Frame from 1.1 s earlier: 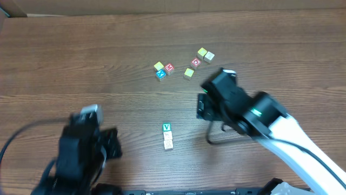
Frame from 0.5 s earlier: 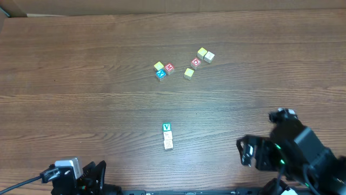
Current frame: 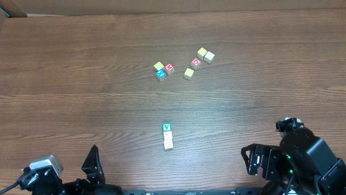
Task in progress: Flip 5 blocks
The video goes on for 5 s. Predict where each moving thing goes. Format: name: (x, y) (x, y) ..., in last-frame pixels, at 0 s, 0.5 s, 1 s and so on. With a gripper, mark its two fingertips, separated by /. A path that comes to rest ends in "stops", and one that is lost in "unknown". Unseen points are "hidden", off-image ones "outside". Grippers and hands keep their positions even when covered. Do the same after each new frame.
robot's left gripper: (47, 155)/(83, 145) (49, 162)/(85, 152) stops
robot's right gripper: (242, 151)/(273, 153) (242, 151)/(273, 153) (242, 151)/(273, 153) (236, 123)/(266, 124) (263, 95)/(295, 94) (258, 108)/(286, 106) (249, 110)/(275, 105) (244, 113)/(270, 108) stops

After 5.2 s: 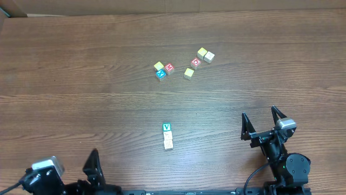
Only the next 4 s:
robot's left gripper: (48, 158)/(84, 148) (78, 114)/(107, 111) (93, 108)/(120, 109) (100, 115)/(125, 114) stops

